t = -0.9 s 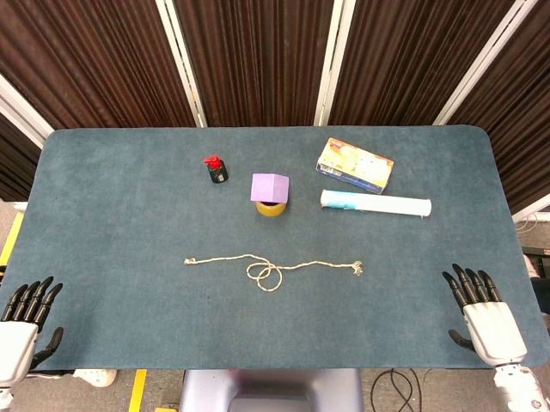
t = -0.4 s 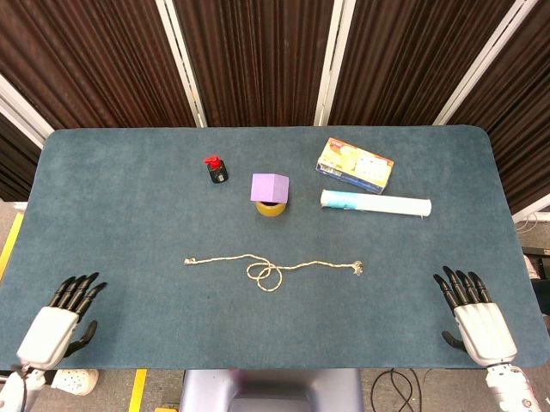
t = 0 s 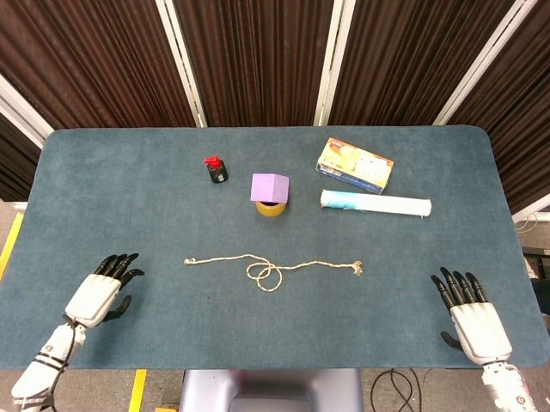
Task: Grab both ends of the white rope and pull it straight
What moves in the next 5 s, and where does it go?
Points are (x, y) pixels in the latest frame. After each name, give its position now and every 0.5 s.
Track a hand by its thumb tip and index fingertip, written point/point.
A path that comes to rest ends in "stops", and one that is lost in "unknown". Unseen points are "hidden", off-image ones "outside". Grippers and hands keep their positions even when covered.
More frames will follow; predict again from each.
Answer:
left robot hand: (129, 297)/(143, 273) (171, 279)/(183, 259) (175, 268)/(184, 252) (185, 267)/(192, 256) (189, 266)/(194, 260) (190, 268)/(194, 262) (189, 271)/(193, 265) (183, 270)/(187, 264) stops
right robot hand: (442, 333)/(432, 276) (442, 333)/(431, 276) (443, 331)/(433, 276) (444, 331)/(435, 275) (444, 330)/(435, 274) (435, 329)/(424, 274) (408, 313)/(394, 267) (355, 273)/(345, 252) (358, 270)/(352, 255) (356, 269)/(351, 259) (356, 269)/(351, 261)

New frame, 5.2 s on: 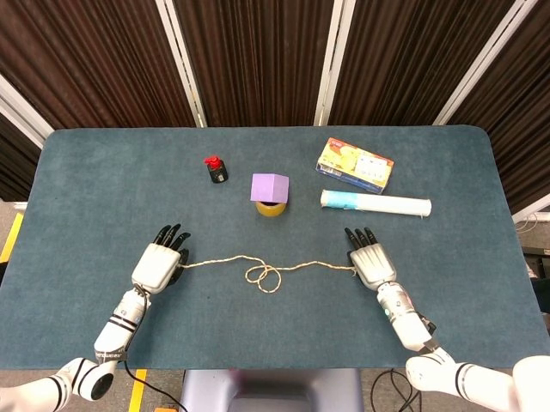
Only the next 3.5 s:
white rope: (270, 269) (270, 269) (276, 272) (277, 265) (282, 270) (283, 270) (284, 275) (286, 275)
left robot hand: (180, 268)/(185, 262) (170, 266)/(174, 261) (140, 264)/(144, 259) (118, 272)/(122, 267) (119, 277)/(122, 272) (119, 277)/(123, 271) (125, 281)/(131, 262) (123, 284)/(132, 246)
right robot hand: (356, 270)/(352, 262) (373, 264)/(369, 258) (412, 260)/(408, 253) (437, 260)/(435, 253) (449, 261)/(447, 255) (451, 263)/(450, 256) (445, 269)/(442, 249) (451, 276)/(445, 236)

